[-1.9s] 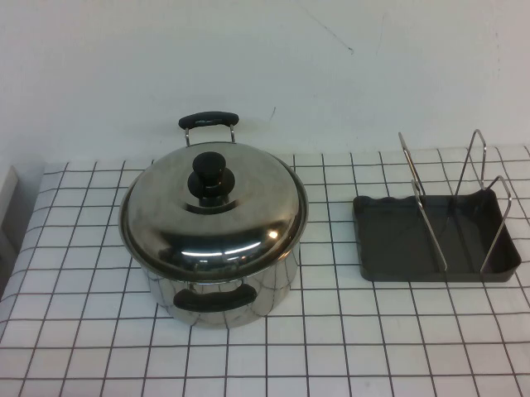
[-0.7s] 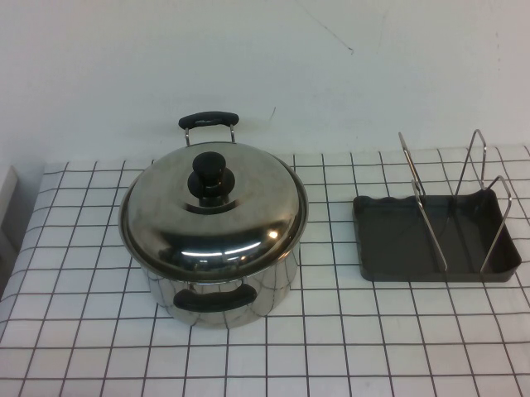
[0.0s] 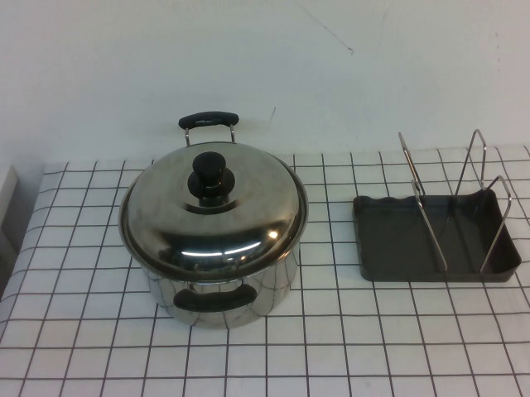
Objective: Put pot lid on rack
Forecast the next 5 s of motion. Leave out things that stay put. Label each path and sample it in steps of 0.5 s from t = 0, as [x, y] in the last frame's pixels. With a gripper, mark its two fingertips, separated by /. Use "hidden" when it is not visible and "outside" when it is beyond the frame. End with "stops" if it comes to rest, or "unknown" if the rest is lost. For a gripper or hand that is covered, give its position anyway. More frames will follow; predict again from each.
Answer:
robot's left gripper: outside outside outside [1, 259]/[1, 259] [103, 210]/[103, 210] [146, 220]/[146, 220] [160, 195]/[160, 195] [207, 156]/[237, 163] [205, 139]/[249, 152] [217, 165]/[250, 176] [222, 169]/[244, 177]

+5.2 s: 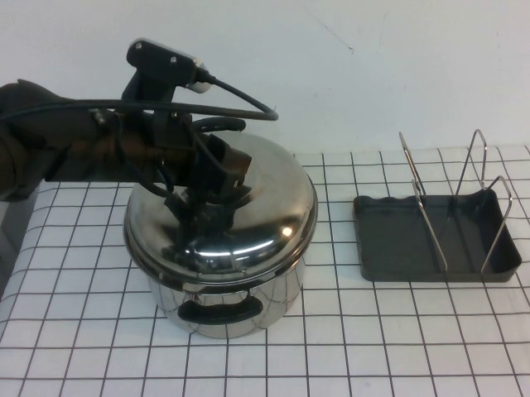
steel pot lid with black knob: [220, 207] [272, 163] [361, 140] [452, 205] [500, 248] [522, 269] [528, 207] [501, 127] [475, 136] [457, 161] [456, 173]
robot's left gripper: [221, 153]/[243, 162] [223, 65]/[249, 66] [296, 37]/[316, 31] [422, 81]/[456, 85] [513, 125]/outside [521, 135]/outside [472, 269]/[475, 275] outside outside outside outside
robot's right gripper: outside outside outside outside outside outside outside outside [452, 137]/[455, 137] [441, 162]/[445, 162] [431, 168]/[453, 170]

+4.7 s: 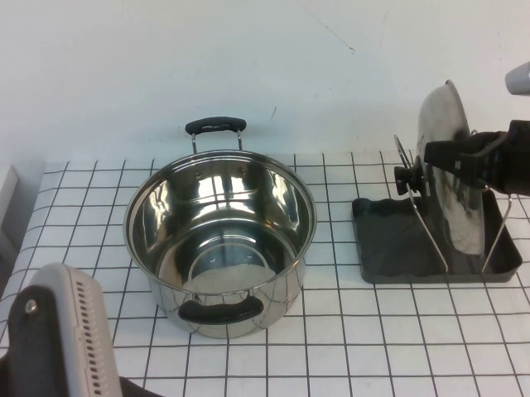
steel pot lid with black knob: [451, 169] [460, 175] stops
robot's left gripper: outside outside outside [176, 367]/[176, 368] [78, 345]/[78, 345] [11, 264]/[11, 264] outside [5, 304]/[6, 304] [5, 304]/[6, 304] outside outside
robot's right gripper: [438, 167]/[442, 167] [429, 168]/[455, 171] [472, 149]/[494, 157] outside outside outside outside outside outside stops

